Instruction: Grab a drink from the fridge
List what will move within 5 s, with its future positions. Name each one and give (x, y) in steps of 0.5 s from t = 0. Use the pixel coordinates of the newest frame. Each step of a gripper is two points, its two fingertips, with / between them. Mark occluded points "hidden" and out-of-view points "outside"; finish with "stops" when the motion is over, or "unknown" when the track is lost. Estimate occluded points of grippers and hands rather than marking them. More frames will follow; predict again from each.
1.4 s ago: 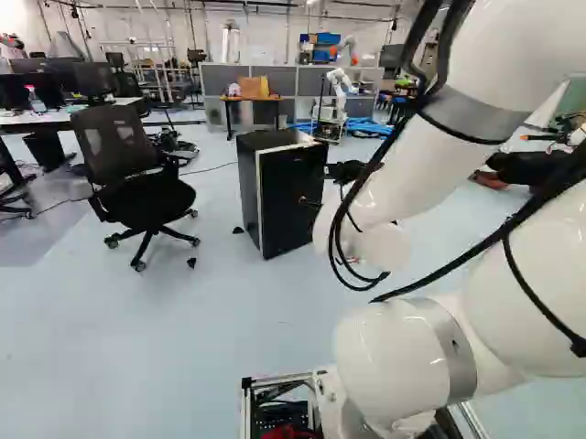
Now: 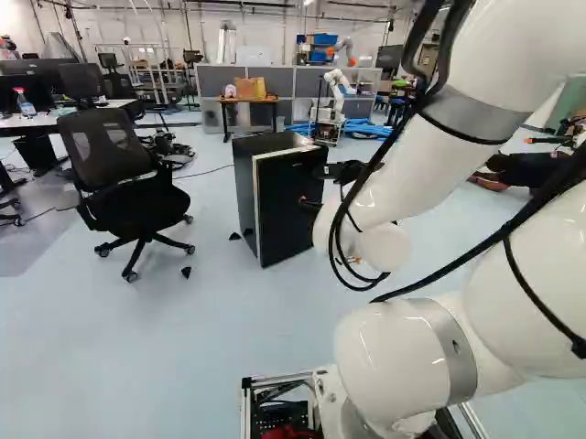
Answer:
black mini fridge door: (290, 205) (299, 208) (309, 212) (318, 215) (329, 218) (337, 220) (336, 224) (334, 230) (335, 234) stops

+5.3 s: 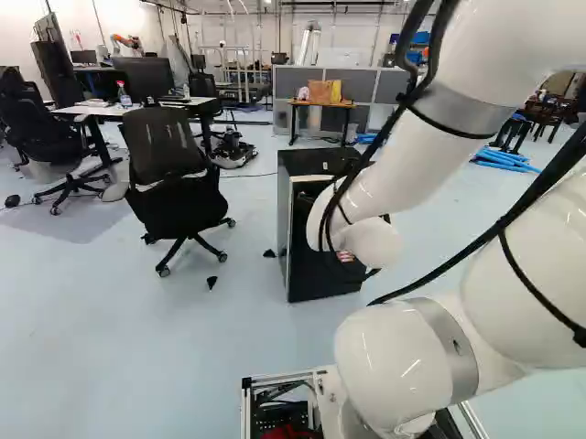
robot's right gripper: (303, 195)/(343, 196) (307, 189)/(347, 196) (306, 189)/(347, 198) (305, 196)/(346, 207) (297, 198)/(338, 206) (282, 197)/(323, 202) (276, 200)/(315, 204) (275, 201)/(312, 207) (277, 199)/(310, 208) (278, 192)/(309, 204) (280, 188)/(309, 201)

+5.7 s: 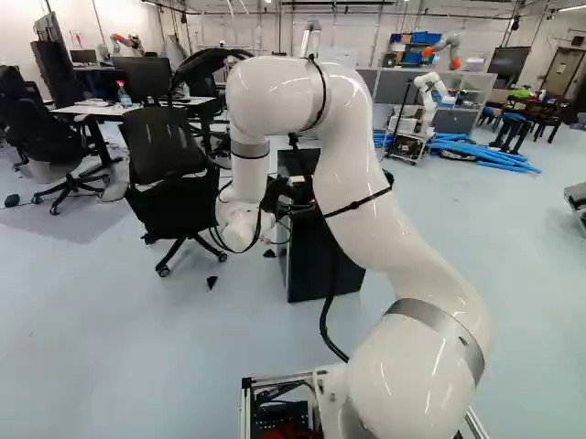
black mini fridge door: (336, 236) (336, 236) (336, 237) (337, 238) (337, 240) (338, 241) (338, 243) (339, 247) (341, 251) (342, 254) (345, 259)
robot's right gripper: (286, 187)/(314, 201) (290, 187)/(318, 200) (293, 187)/(322, 201) (295, 188)/(324, 201) (295, 189)/(324, 203) (296, 191)/(326, 204) (298, 193)/(329, 207) (303, 197)/(333, 211) (306, 203)/(339, 217) (313, 208)/(346, 222) (322, 212)/(357, 228)

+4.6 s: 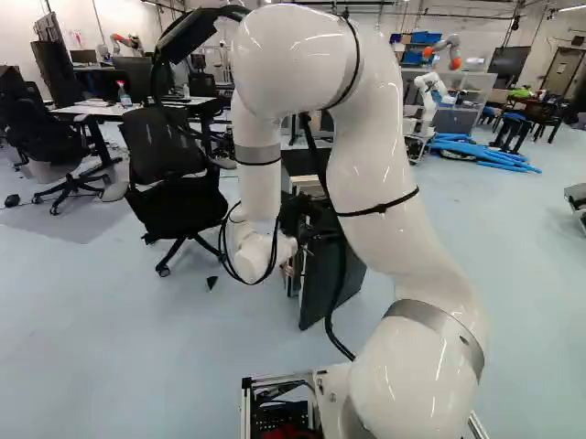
black mini fridge door: (342, 255) (345, 260) (349, 265) (354, 270) (359, 274) (367, 277) (373, 279) (379, 280) (387, 280) (396, 279) (405, 277)
robot's right gripper: (314, 208)/(348, 223) (324, 213)/(359, 229) (335, 218)/(371, 237) (350, 221)/(384, 245) (365, 226)/(396, 255) (380, 233)/(405, 268) (391, 238)/(406, 276) (398, 233)/(405, 271) (403, 231)/(402, 267) (410, 228)/(404, 262) (419, 225)/(408, 257)

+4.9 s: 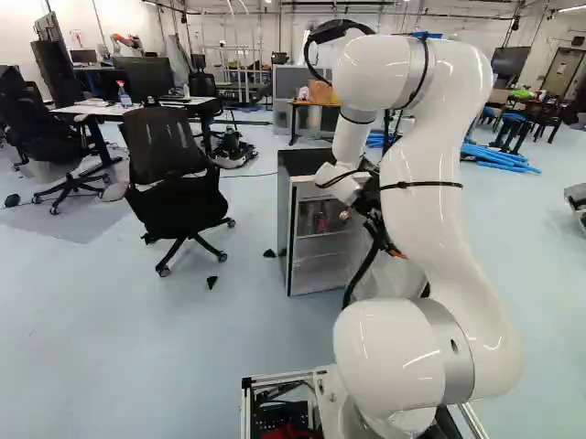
black mini fridge door: (403, 278) (416, 272) (424, 267) (427, 263) stops
robot's right gripper: (417, 225)/(407, 258) (431, 225)/(416, 255) (446, 224)/(427, 253) (461, 222)/(439, 250) (463, 217)/(447, 247) (458, 206)/(458, 240) (445, 195)/(460, 228) (426, 186)/(452, 215) (405, 180)/(439, 204) (384, 176)/(422, 194) (361, 177)/(399, 189)

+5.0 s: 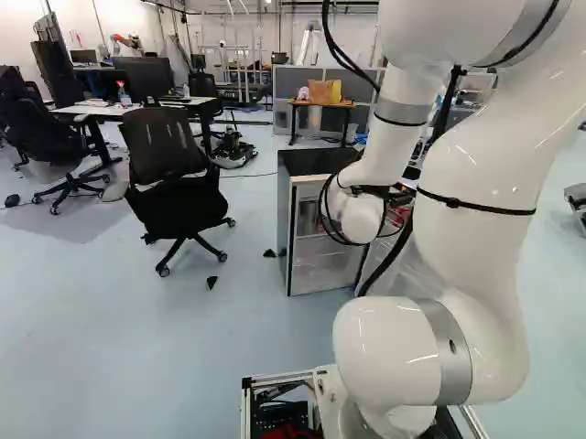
robot's right gripper: (361, 177)/(399, 189) (338, 184)/(374, 190) (320, 197)/(354, 198) (312, 214)/(344, 212) (311, 224)/(340, 221) (310, 229)/(339, 227) (309, 230)/(337, 228) (308, 228)/(336, 227) (309, 228)/(336, 227) (312, 228)/(339, 228) (314, 229)/(340, 229)

